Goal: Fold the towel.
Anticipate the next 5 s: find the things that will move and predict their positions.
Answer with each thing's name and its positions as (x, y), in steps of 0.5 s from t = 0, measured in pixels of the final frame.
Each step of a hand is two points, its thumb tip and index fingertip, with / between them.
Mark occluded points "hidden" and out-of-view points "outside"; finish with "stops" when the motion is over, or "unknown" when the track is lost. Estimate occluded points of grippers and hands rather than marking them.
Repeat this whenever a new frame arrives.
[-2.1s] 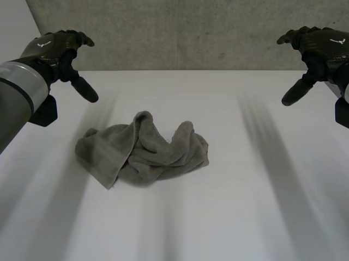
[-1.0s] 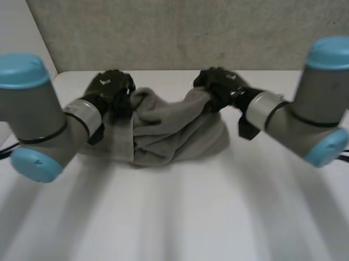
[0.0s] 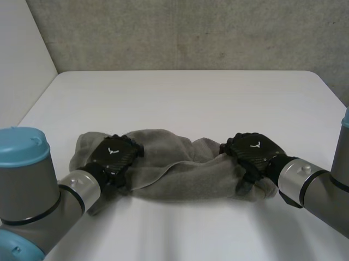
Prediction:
gray towel: (166, 168) (166, 168) (166, 167) (167, 165) (165, 166) (165, 167) (165, 166) (166, 162) (169, 155) (168, 163) (168, 163)
left robot hand: (123, 188)/(142, 154) (120, 192)/(132, 160) (106, 185)/(115, 162) (83, 156)/(87, 129) (92, 169)/(108, 124) (91, 198)/(110, 157) (77, 183)/(86, 156) (70, 162)/(77, 145) (66, 133)/(74, 114) (65, 149)/(72, 130) (67, 148)/(75, 129)
right robot hand: (239, 191)/(222, 151) (242, 192)/(225, 152) (251, 182)/(237, 144) (249, 184)/(234, 147) (251, 174)/(237, 156) (249, 174)/(233, 161) (250, 175)/(234, 161) (250, 166)/(234, 154) (245, 153)/(228, 142) (246, 170)/(226, 159) (234, 163)/(217, 152)

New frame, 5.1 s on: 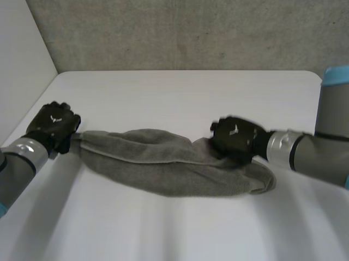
gray towel: (168, 163) (166, 143) (171, 155) (169, 157) (171, 163) (177, 172) (176, 172) (176, 174) (178, 171) (172, 108) (165, 75)
left robot hand: (68, 148)/(76, 129) (73, 106)/(78, 88) (78, 159)/(85, 142) (67, 160)/(73, 142) (60, 153)/(66, 137) (64, 158)/(70, 142) (62, 157)/(67, 141) (57, 155)/(62, 140) (55, 146)/(59, 131) (58, 133)/(63, 118) outside
right robot hand: (232, 162)/(215, 151) (240, 100)/(225, 81) (226, 151)/(210, 124) (217, 146)/(207, 131) (232, 163)/(214, 143) (244, 192)/(218, 154) (240, 185)/(221, 156) (242, 192)/(228, 172) (264, 186)/(249, 169) (274, 154)/(259, 142) outside

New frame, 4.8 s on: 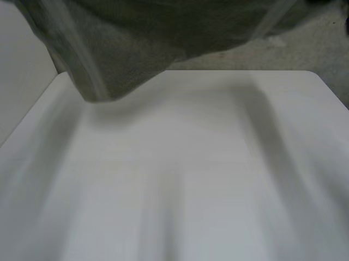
gray towel: (158, 30) (176, 142) (174, 142) (173, 141) (171, 145) (166, 151) (167, 151) (171, 148) (176, 146) (180, 91) (182, 40)
left robot hand: outside (82, 147)/(87, 135) (86, 156)/(95, 122) (86, 129)/(93, 94) (83, 145)/(97, 108) (76, 181)/(100, 145) (83, 196)/(105, 159) (81, 172)/(97, 144) (79, 148)/(89, 129) (77, 133)/(84, 120) outside
right robot hand: outside (268, 148)/(260, 137) (267, 153)/(258, 141) (264, 158)/(255, 147) (263, 162)/(254, 151) (262, 164)/(253, 152) (263, 163)/(253, 151) (267, 150)/(258, 140) (272, 138)/(262, 129) (275, 130)/(264, 122) outside

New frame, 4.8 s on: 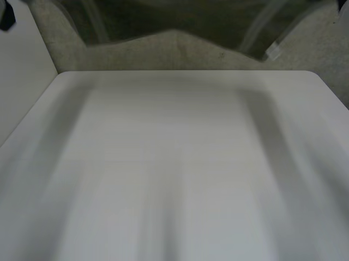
gray towel: (183, 11) (182, 84) (185, 143) (187, 145) (187, 144) (188, 144) (189, 144) (189, 144) (189, 144) (199, 144) (214, 146)
left robot hand: outside outside (70, 145)/(75, 134) (82, 134)/(87, 121) (84, 133)/(89, 116) (85, 132)/(91, 110) (80, 128)/(85, 97) (75, 148)/(84, 108) (81, 150)/(87, 109) stops
right robot hand: outside outside (300, 126)/(291, 116) (275, 125)/(267, 114) (277, 127)/(267, 105) (279, 130)/(266, 97) (283, 121)/(273, 80) (291, 156)/(274, 115) (294, 169)/(284, 152) (310, 159)/(301, 146) (324, 138)/(316, 127)

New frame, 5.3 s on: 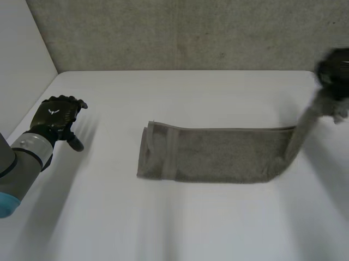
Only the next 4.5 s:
gray towel: (234, 150) (197, 154) (197, 153) (197, 153) (197, 153) (196, 153) (203, 155) (203, 159) (188, 162) (186, 163)
left robot hand: (81, 150)/(87, 107) (86, 153)/(92, 111) (127, 144)/(140, 98) (150, 161)/(164, 137) (150, 168)/(164, 149) (142, 171)/(155, 150) (131, 165)/(143, 136) (123, 151)/(132, 109) (133, 148)/(140, 102) (157, 163)/(163, 116)
right robot hand: (329, 96)/(320, 83) (159, 164)/(143, 144) (250, 165)/(220, 130) (256, 187)/(232, 145) (256, 194)/(235, 155) (256, 188)/(238, 160) (265, 175)/(251, 158) (233, 170)/(222, 155) (181, 177)/(165, 150) (215, 175)/(193, 127)

